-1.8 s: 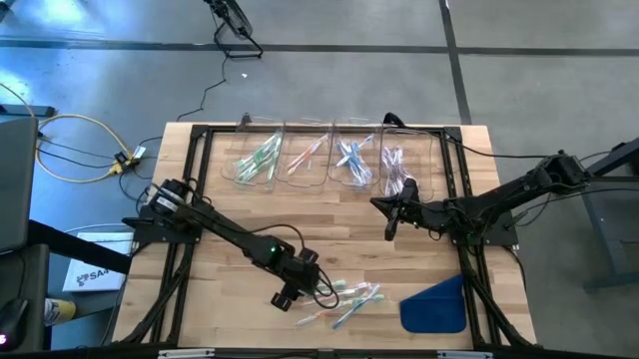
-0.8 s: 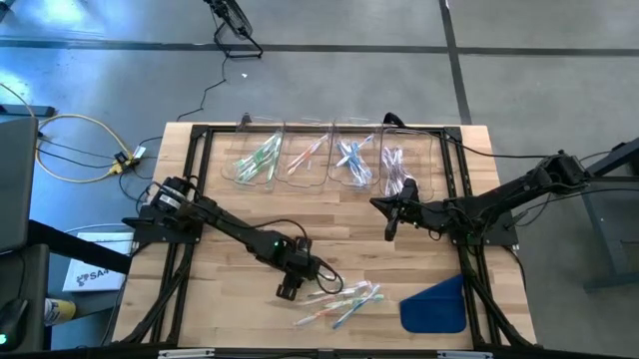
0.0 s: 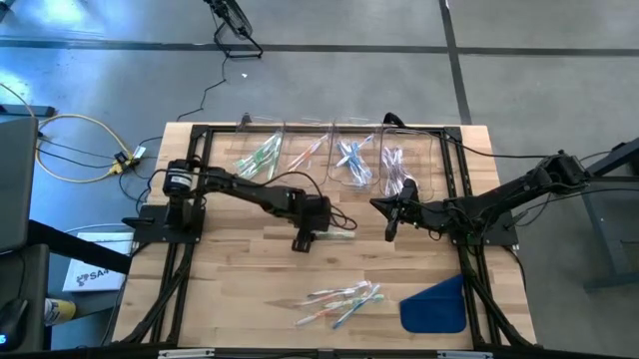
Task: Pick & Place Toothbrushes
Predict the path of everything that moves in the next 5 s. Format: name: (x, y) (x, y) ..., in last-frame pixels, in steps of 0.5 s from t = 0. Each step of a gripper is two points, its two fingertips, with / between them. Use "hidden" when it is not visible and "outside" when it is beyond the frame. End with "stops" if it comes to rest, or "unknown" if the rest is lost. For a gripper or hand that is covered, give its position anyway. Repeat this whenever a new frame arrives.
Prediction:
green wrapped toothbrush: (330, 234) (334, 232) (335, 228) (320, 201) (299, 173) (281, 155) (264, 137) (262, 145) (260, 151) stops
robot's left gripper: (317, 225)/(314, 236) (319, 229)/(318, 231) (321, 225)/(321, 226) (311, 206)/(311, 207) (276, 158)/(276, 159) (255, 137)/(255, 138) (250, 142)/(251, 144) (245, 150)/(246, 152) (245, 148)/(249, 153) (276, 148)/(278, 155) (294, 184)/(294, 192)

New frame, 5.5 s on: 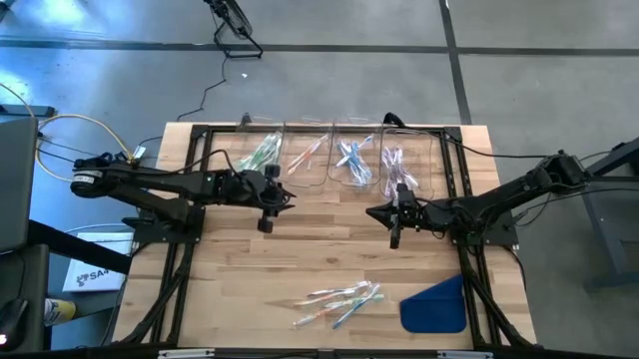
robot's right gripper: (366, 211)/(366, 211) (367, 213)/(367, 213) (366, 211)/(366, 211) (365, 209)/(365, 209) (366, 212)/(366, 212) (374, 224)/(374, 224) (367, 267)/(367, 267) (371, 289)/(371, 289) (374, 286)/(374, 280) (373, 288)/(374, 279) (369, 294)/(369, 285)

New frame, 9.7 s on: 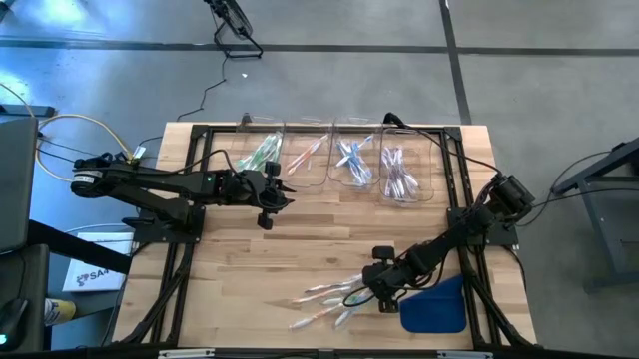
blue wrapped toothbrush: (356, 307) (348, 297) (346, 293) (345, 290) (343, 287) (342, 284) (342, 282) (344, 277) (346, 268) (347, 243) (348, 226)
green wrapped toothbrush: (352, 298) (349, 290) (348, 288) stops
orange wrapped toothbrush: (316, 316) (313, 300) (310, 297) (309, 291) (308, 283) (308, 276) stops
orange wrapped toothbrush: (321, 295) (319, 282) (318, 279) (318, 277) (317, 275) (317, 272) stops
purple-grey wrapped toothbrush: (333, 285) (332, 276) (332, 274) (332, 273) (332, 271) (333, 268) stops
robot's right gripper: (371, 290)/(371, 282) (371, 288)/(371, 284) (371, 288)/(371, 284) (370, 287)/(370, 283) (370, 286)/(370, 282) (368, 287)/(369, 283) (369, 286)/(369, 284) (368, 286)/(368, 284) (365, 277)/(365, 275) (369, 253)/(370, 252) (370, 240)/(371, 239)

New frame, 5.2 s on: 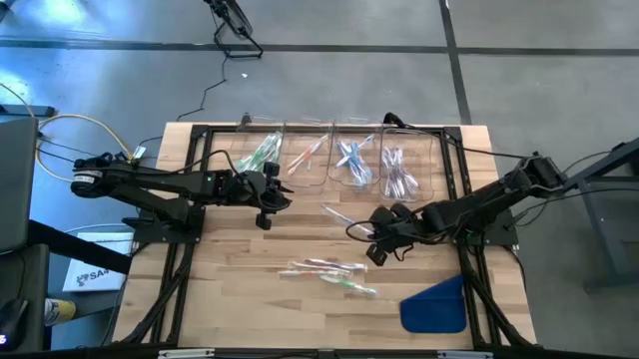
blue wrapped toothbrush: (348, 220) (346, 208) (346, 200) (346, 192) (346, 183) (350, 162) (353, 146) (353, 149) (353, 150) (353, 155) (353, 159)
robot's right gripper: (369, 236)/(370, 235) (367, 225)/(368, 224) (366, 215)/(367, 214) (365, 212)/(365, 212) (363, 200)/(363, 199) (363, 171)/(364, 170) (365, 165)/(366, 164) (364, 170)/(365, 169) (363, 169)/(364, 168) (362, 168)/(366, 167) (355, 167)/(362, 163)

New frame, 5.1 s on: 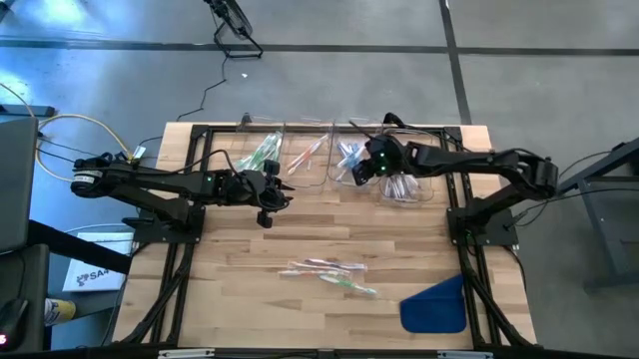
robot's right gripper: (355, 167)/(361, 164) (361, 163)/(365, 159) (362, 166)/(366, 161) (356, 172)/(360, 168) (353, 181)/(356, 176) (349, 192)/(353, 186) (345, 221)/(348, 214) (348, 251)/(348, 243) (353, 267)/(354, 259) (355, 289)/(355, 283) (355, 287)/(355, 284)

